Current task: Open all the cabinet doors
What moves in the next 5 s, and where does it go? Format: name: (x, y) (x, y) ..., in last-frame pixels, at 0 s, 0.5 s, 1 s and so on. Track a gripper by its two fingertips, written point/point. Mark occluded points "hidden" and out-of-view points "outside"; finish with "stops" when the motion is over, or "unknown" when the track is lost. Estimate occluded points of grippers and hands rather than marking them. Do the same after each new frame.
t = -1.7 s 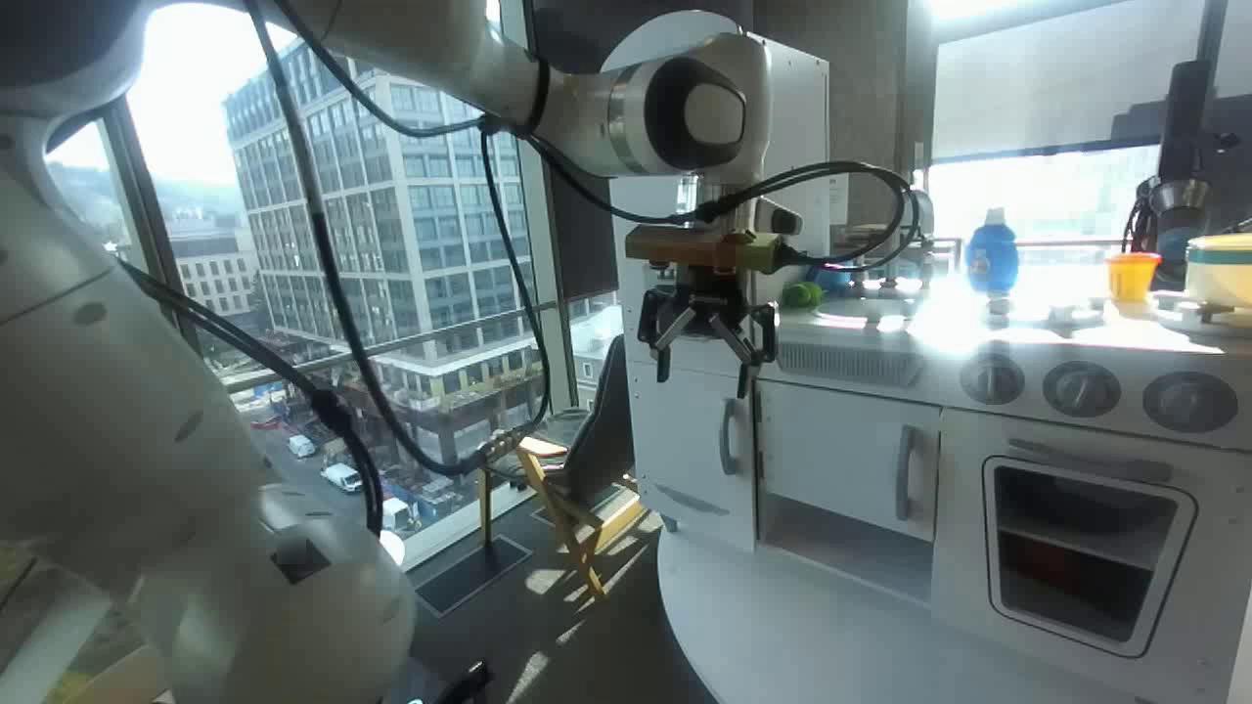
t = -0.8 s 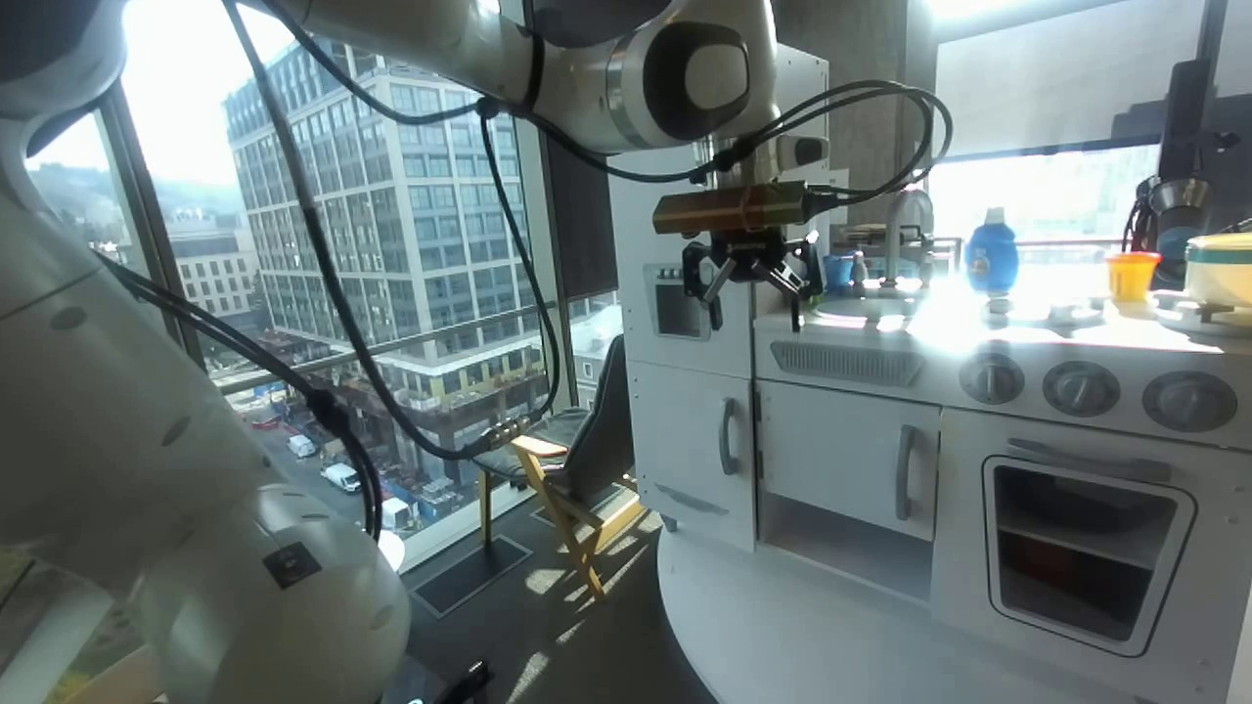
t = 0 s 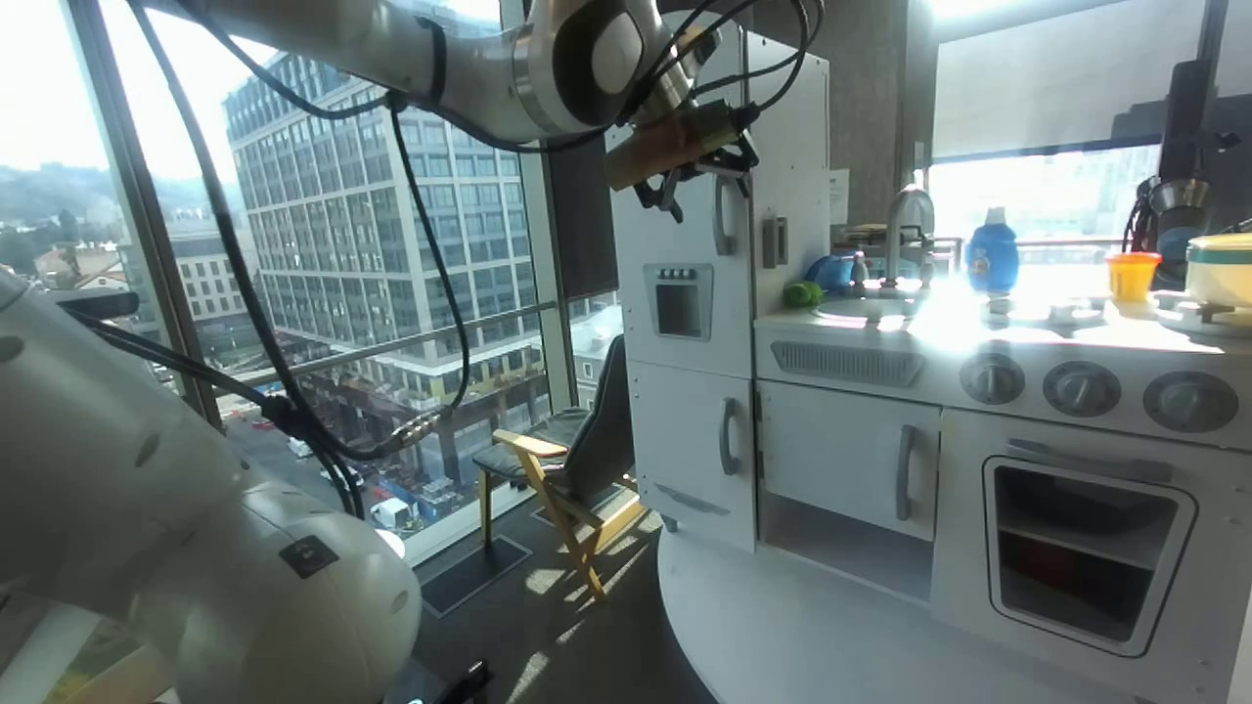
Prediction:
tall arched white fridge door: (683, 203) (683, 203) (671, 202) (660, 201) (656, 201) (651, 202) (627, 204) (599, 206) (564, 209) (544, 211) (542, 212)
gripper: (745, 196)/(683, 220) (730, 188)/(676, 215) (719, 192)/(663, 217) (674, 221)/(613, 239) (727, 201)/(662, 235) (802, 150)/(736, 192) (808, 141)/(749, 169) (750, 167)/(691, 188) (664, 200)/(608, 221) (610, 220)/(561, 242) (658, 247)/(608, 275)

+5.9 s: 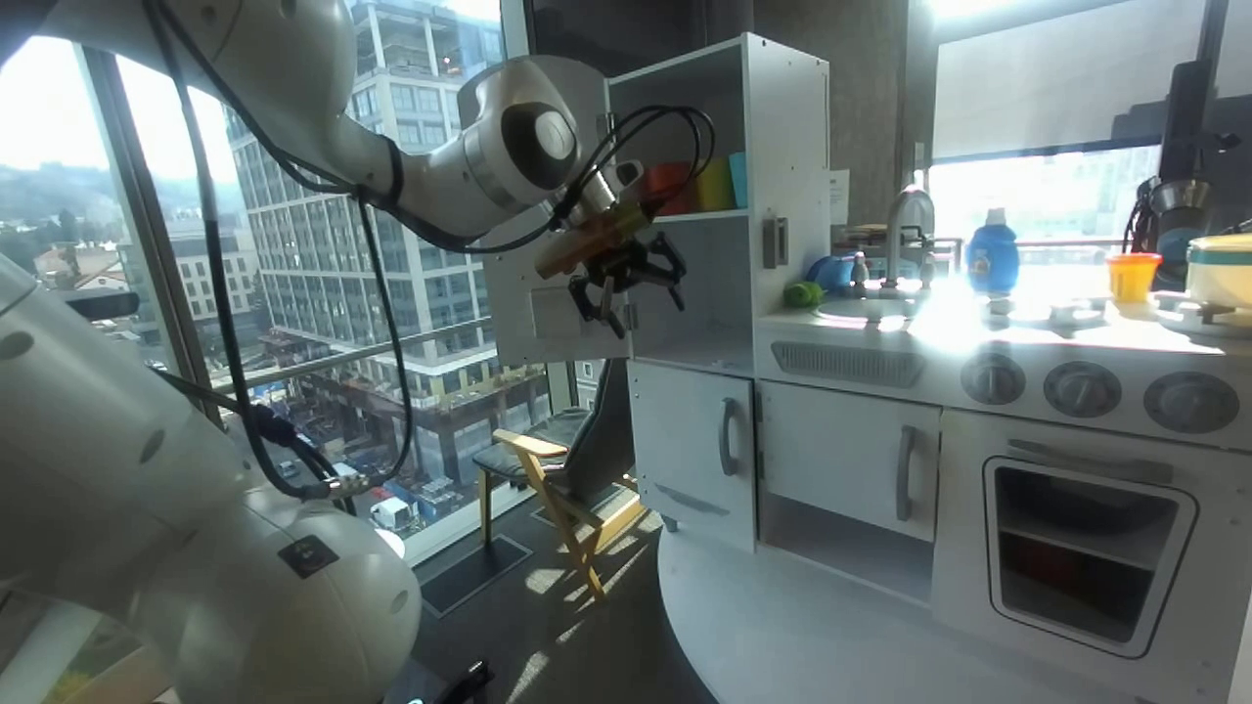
white freezer door: (692, 454) (692, 454) (692, 454) (692, 454) (692, 454) (692, 454) (686, 458) (669, 467) (638, 474) (595, 468) (574, 456)
gripper: (681, 308)/(626, 335) (688, 378)/(628, 396) (712, 427)/(653, 443) (723, 408)/(670, 432) (726, 381)/(680, 413) (727, 370)/(686, 406) (748, 384)/(707, 423) (739, 417)/(694, 452) (659, 437)/(610, 470) (583, 439)/(539, 472) (585, 420)/(541, 454)

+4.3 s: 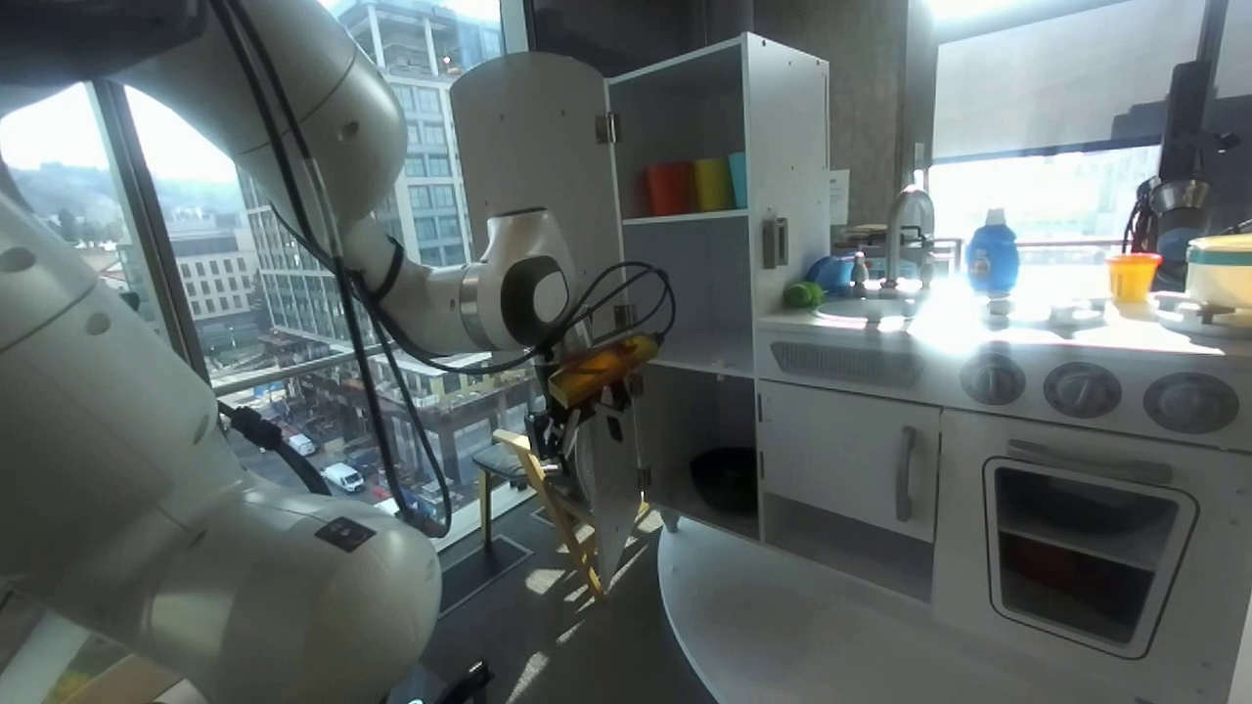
white freezer door: (610, 475) (577, 461) (572, 451) (569, 443) stops
gripper: (616, 441)/(568, 473) (562, 429)/(521, 464) (640, 421)/(590, 451) (748, 429)/(687, 447) (828, 454)/(761, 456) (839, 471)/(772, 465) (885, 484)/(814, 473) (914, 458)/(845, 449) (906, 458)/(836, 453) (910, 454)/(840, 452) (950, 465)/(876, 459)

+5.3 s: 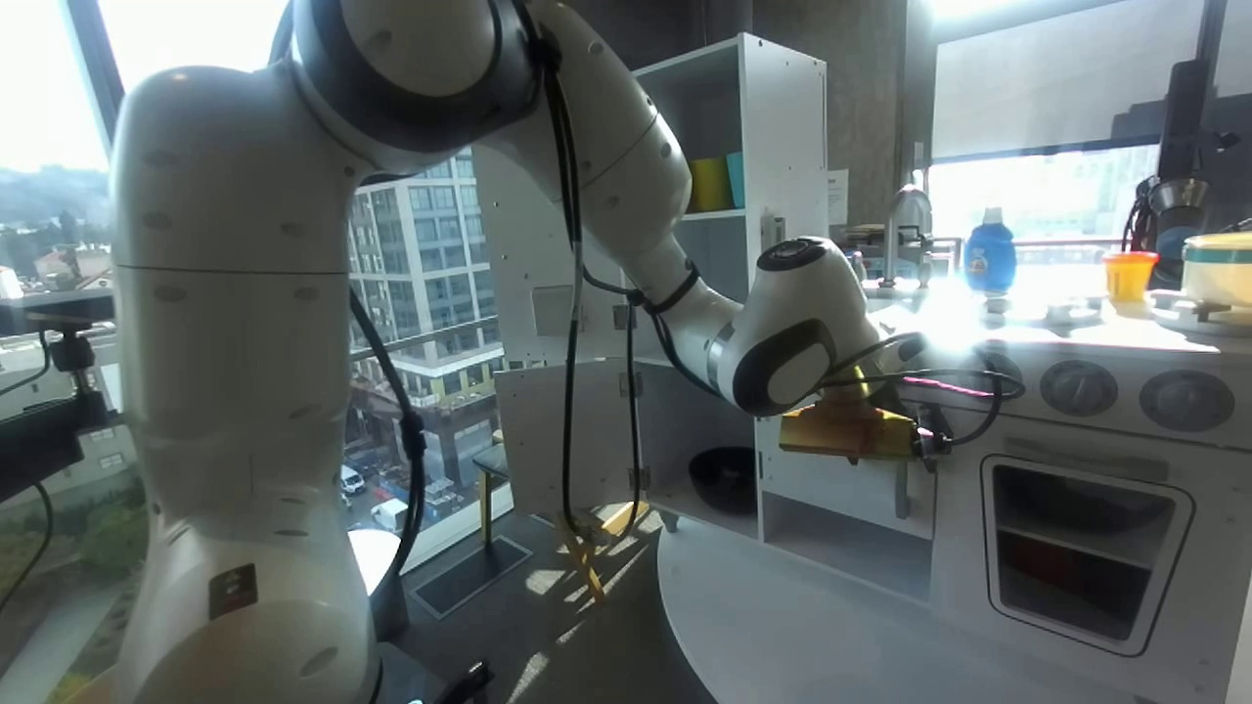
gripper: (930, 466)/(858, 461) (912, 469)/(839, 466) (905, 468)/(828, 465) (920, 482)/(838, 478) (904, 466)/(827, 465) (902, 468)/(827, 469) (886, 481)/(809, 484) (889, 515)/(803, 520) (923, 458)/(829, 461) (895, 407)/(818, 400) (913, 397)/(836, 398)

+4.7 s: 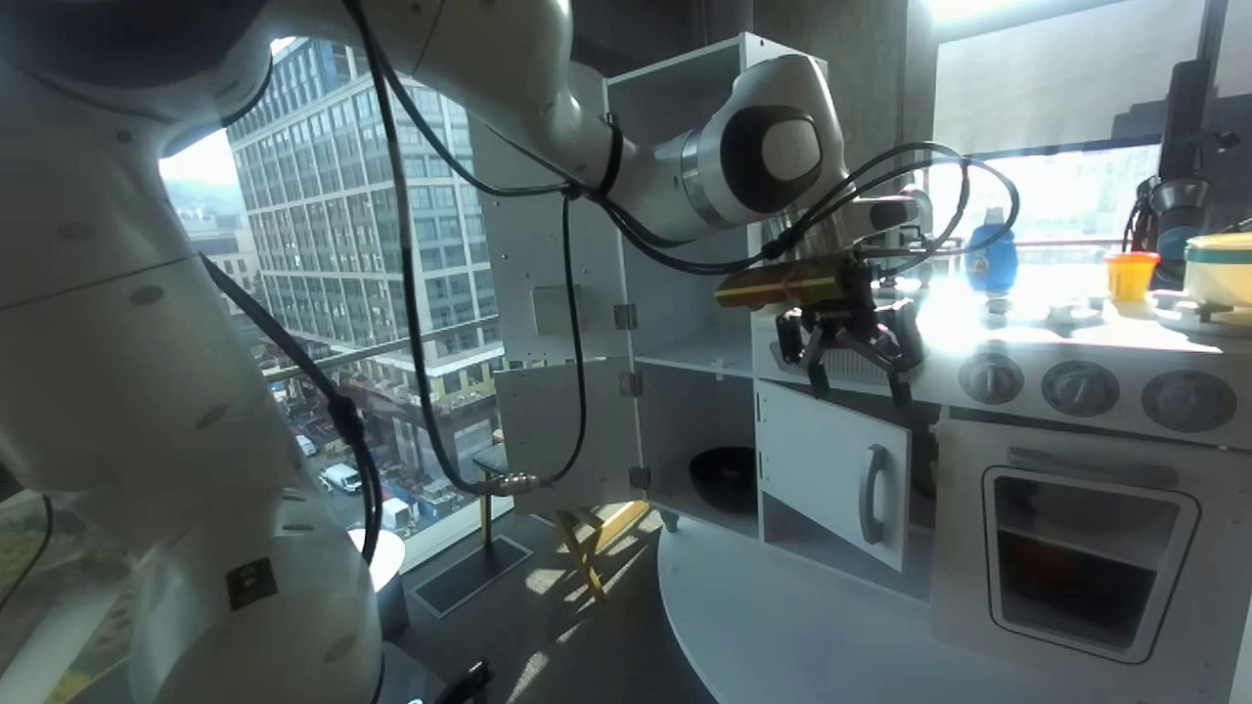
wide white cabinet door: (833, 471) (833, 471) (833, 471) (833, 471) (833, 471) (827, 473) (798, 482) (765, 485) (715, 475) (694, 464) (686, 457)
gripper: (904, 402)/(828, 398) (913, 396)/(837, 402) (918, 406)/(840, 416) (906, 393)/(830, 395) (918, 409)/(841, 406) (924, 418)/(844, 414) (884, 464)/(803, 450) (841, 461)/(763, 455) (765, 443)/(697, 447) (724, 427)/(663, 430) (739, 384)/(678, 375)

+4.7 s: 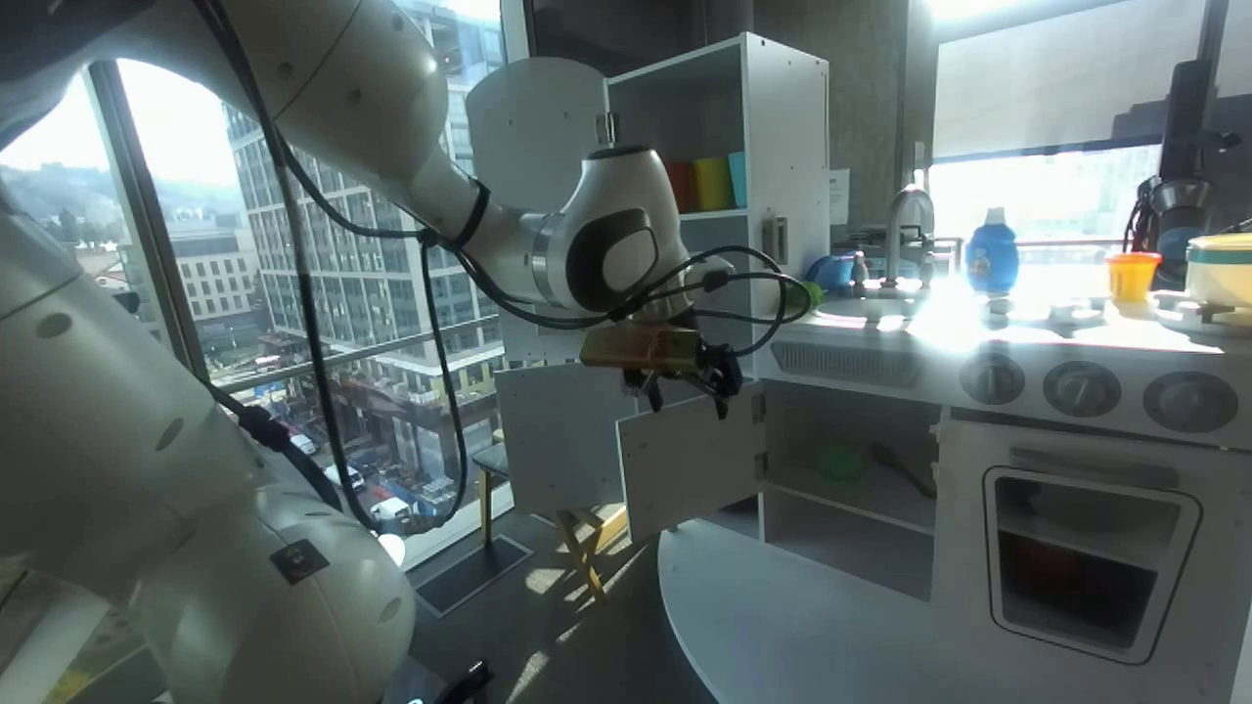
gripper: (722, 416)/(662, 412) (780, 367)/(718, 354) (899, 405)/(835, 382) (944, 447)/(899, 414) (948, 452)/(919, 418) (963, 454)/(922, 419) (948, 467)/(913, 427) (920, 481)/(903, 429) (908, 484)/(902, 428) (968, 507)/(970, 445) (965, 518)/(966, 456)

